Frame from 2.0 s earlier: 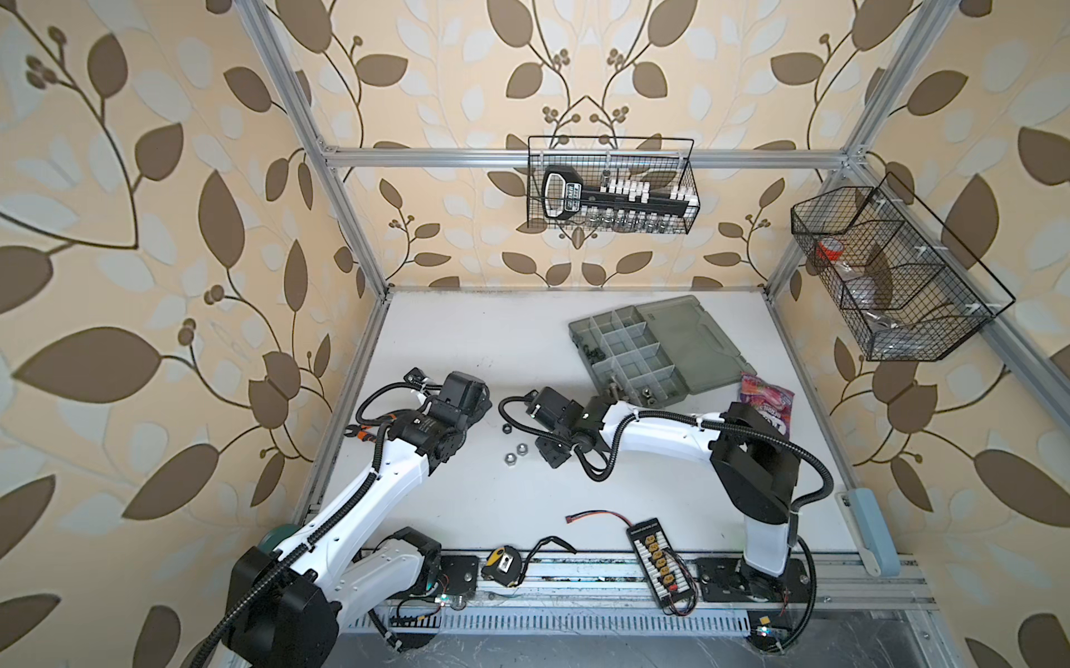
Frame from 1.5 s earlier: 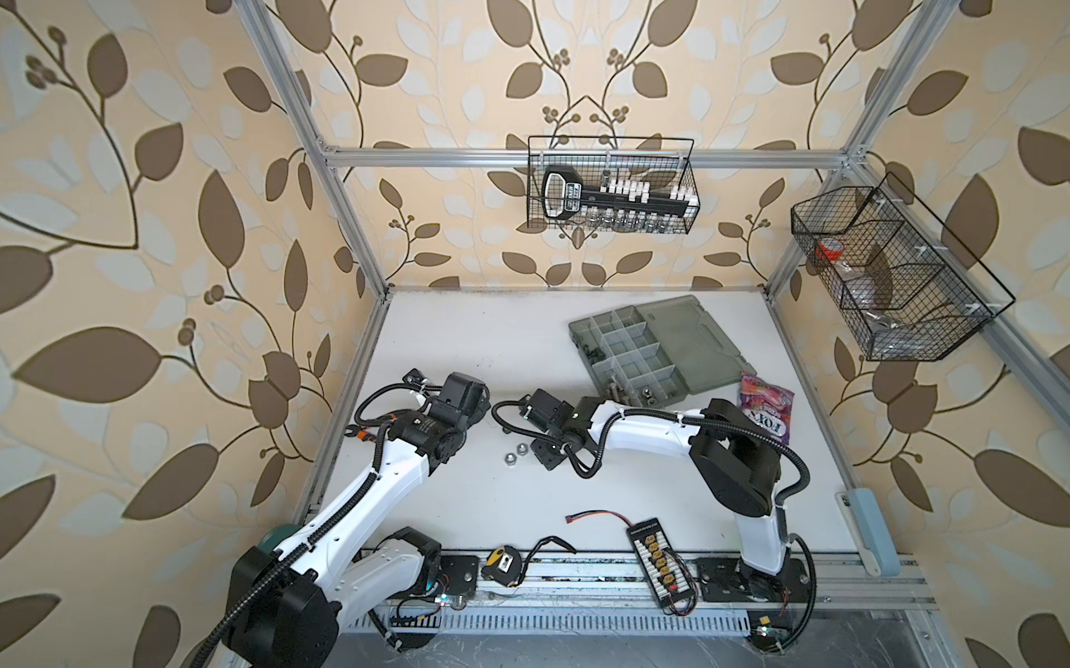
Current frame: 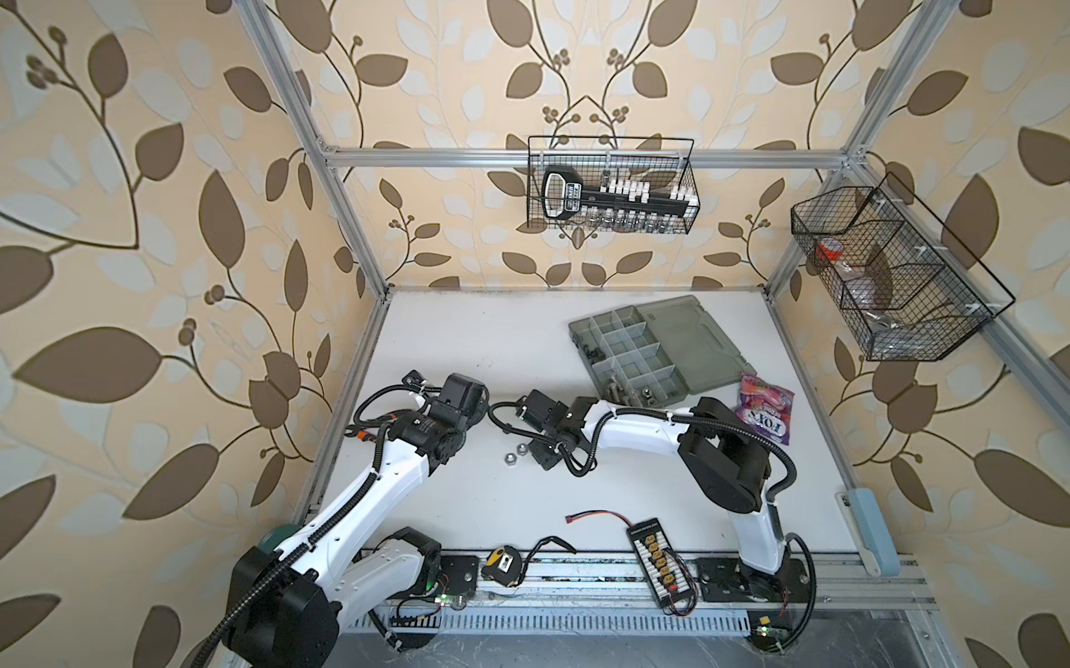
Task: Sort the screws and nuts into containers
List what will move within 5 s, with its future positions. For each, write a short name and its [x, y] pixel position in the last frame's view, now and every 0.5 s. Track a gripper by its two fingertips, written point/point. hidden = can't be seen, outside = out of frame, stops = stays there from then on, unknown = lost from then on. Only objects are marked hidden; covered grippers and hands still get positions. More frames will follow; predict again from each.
robot's left gripper: [435, 428]/[470, 397] [435, 428]/[470, 397] [436, 428]/[471, 398] [440, 429]/[475, 399] [443, 427]/[478, 398] [446, 428]/[481, 400] [449, 431]/[486, 405] [462, 450]/[502, 431] [490, 474]/[524, 469] [499, 467]/[524, 467] [503, 464]/[521, 464]
robot's right gripper: [542, 455]/[549, 449] [543, 453]/[550, 447] [566, 399]/[574, 395] [639, 378]/[647, 378] [647, 385]/[656, 385] [645, 389]/[658, 389] [644, 388]/[658, 389] [638, 382]/[666, 383] [636, 373]/[675, 374] stops

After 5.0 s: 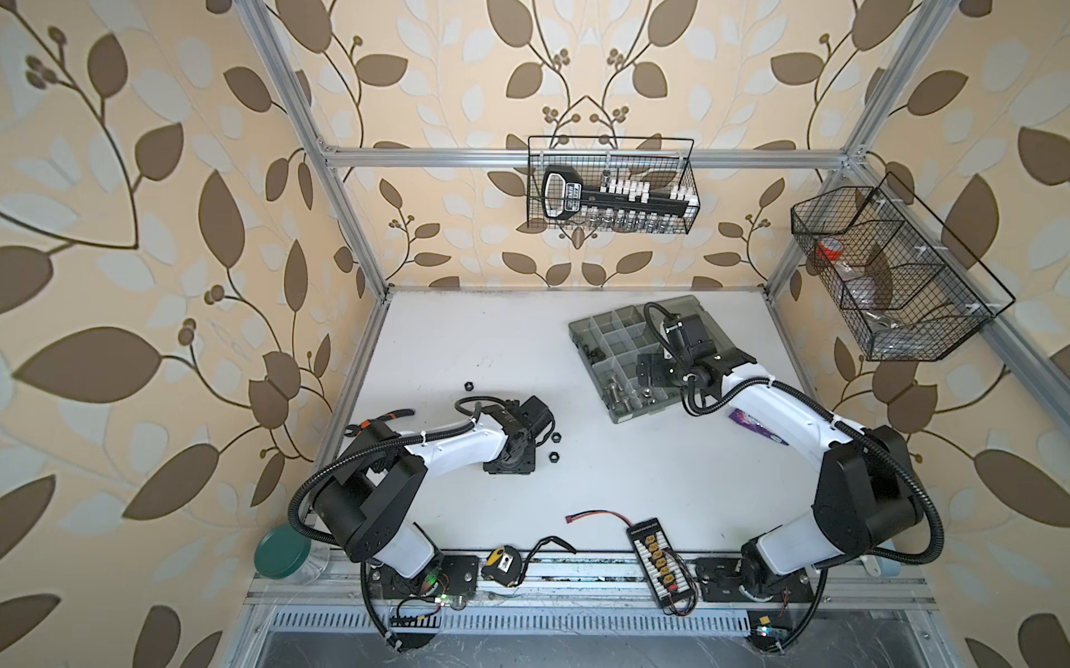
robot's left gripper: [503, 464]/[521, 464] [506, 461]/[519, 461] [507, 461]/[517, 461] [506, 450]/[516, 450] [551, 411]/[560, 411] [612, 389]/[621, 391] [643, 380]/[651, 382] [645, 391]/[660, 395] [614, 383]/[641, 390] [485, 391]/[527, 375] [408, 424]/[445, 394]
robot's right gripper: [638, 371]/[678, 372] [638, 371]/[678, 372] [638, 371]/[678, 372] [639, 370]/[679, 372] [659, 359]/[702, 365] [693, 363]/[735, 378] [695, 358]/[737, 374] [697, 357]/[739, 372] [692, 356]/[733, 370] [614, 380]/[647, 375] [533, 436]/[556, 420]

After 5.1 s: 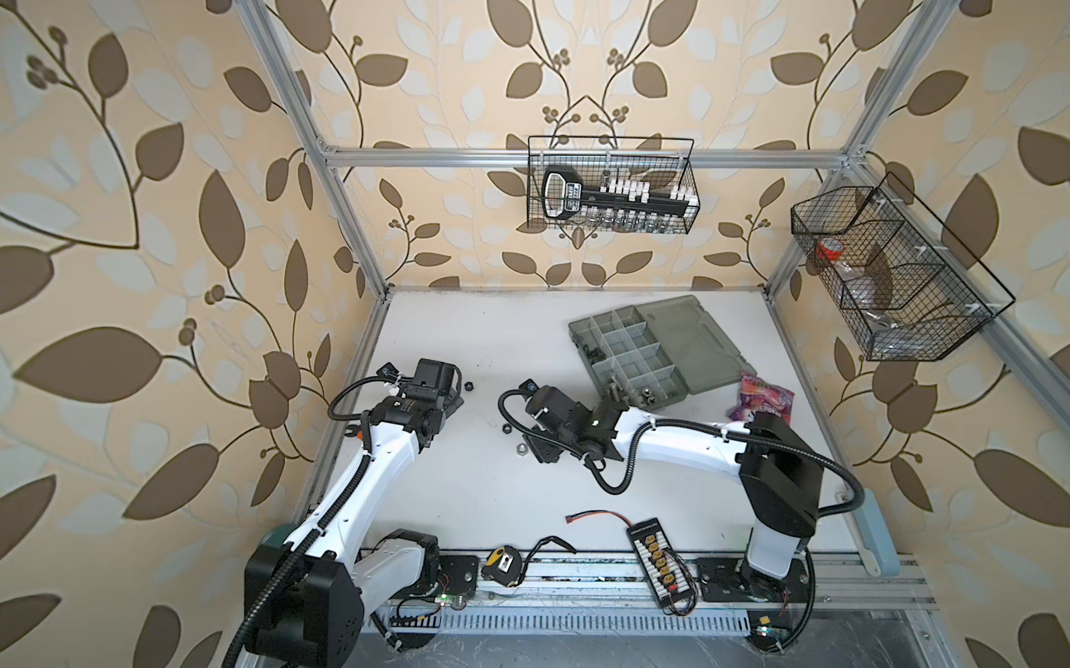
robot's right gripper: [529, 441]/[551, 424] [518, 447]/[537, 431] [519, 452]/[534, 438] [519, 453]/[530, 442] [521, 451]/[527, 444] [522, 440]/[529, 433] [598, 381]/[607, 379] [646, 380]/[655, 380] [644, 388]/[653, 388] [641, 388]/[656, 388] [617, 389]/[633, 387]

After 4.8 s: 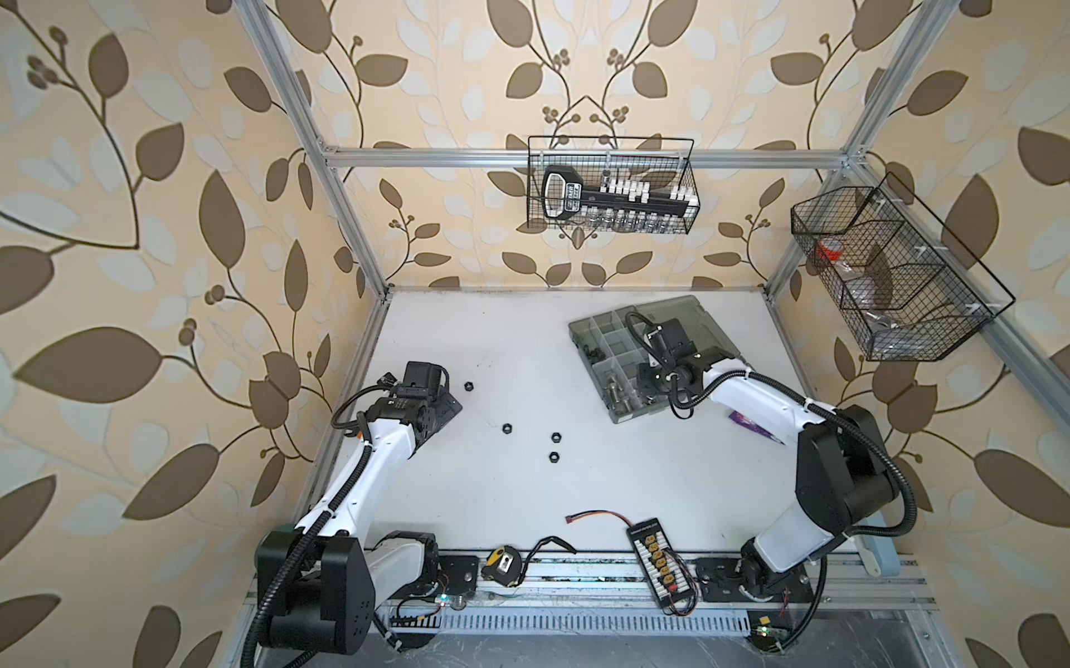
robot's right gripper: [638, 383]/[653, 383] [571, 417]/[588, 409] [548, 443]/[568, 431] [552, 443]/[567, 435] [553, 442]/[564, 436] [553, 441]/[561, 436] [554, 440]/[561, 437] [558, 427]/[565, 423] [580, 390]/[587, 388] [621, 359]/[628, 358] [630, 360]/[638, 359]

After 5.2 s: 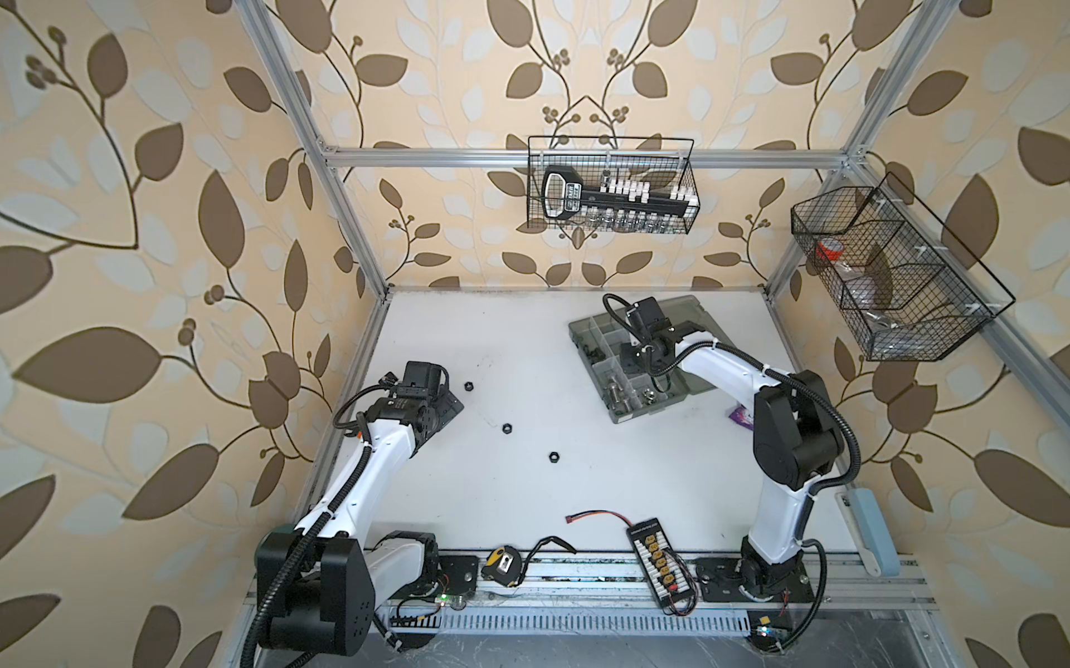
robot's right gripper: [628, 363]/[635, 362] [625, 365]/[637, 364] [625, 359]/[638, 357] [576, 409]/[589, 403] [557, 457]/[572, 447] [549, 461]/[563, 451] [551, 461]/[560, 454] [553, 459]/[559, 455] [582, 398]/[589, 396] [630, 363]/[637, 363] [627, 367]/[635, 367]

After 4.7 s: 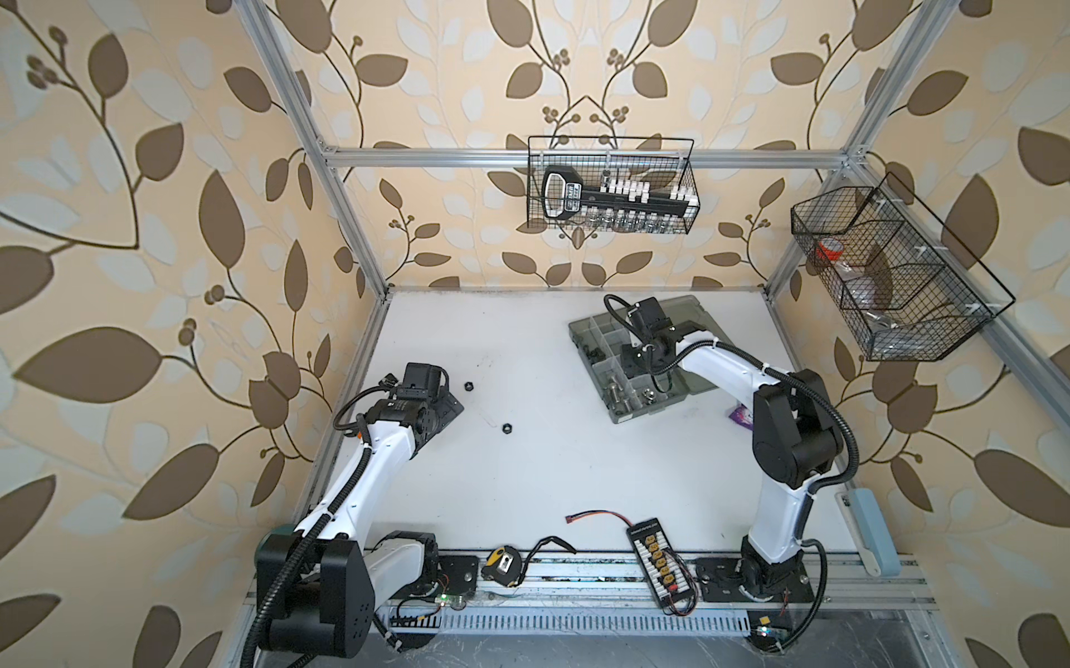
robot's right gripper: [628, 365]/[635, 364] [625, 368]/[637, 367] [623, 362]/[637, 360] [583, 379]/[600, 373] [525, 427]/[541, 415] [506, 429]/[520, 418] [500, 436]/[513, 424] [501, 434]/[511, 425] [505, 431]/[510, 426] [516, 429]/[522, 424] [565, 376]/[572, 373]

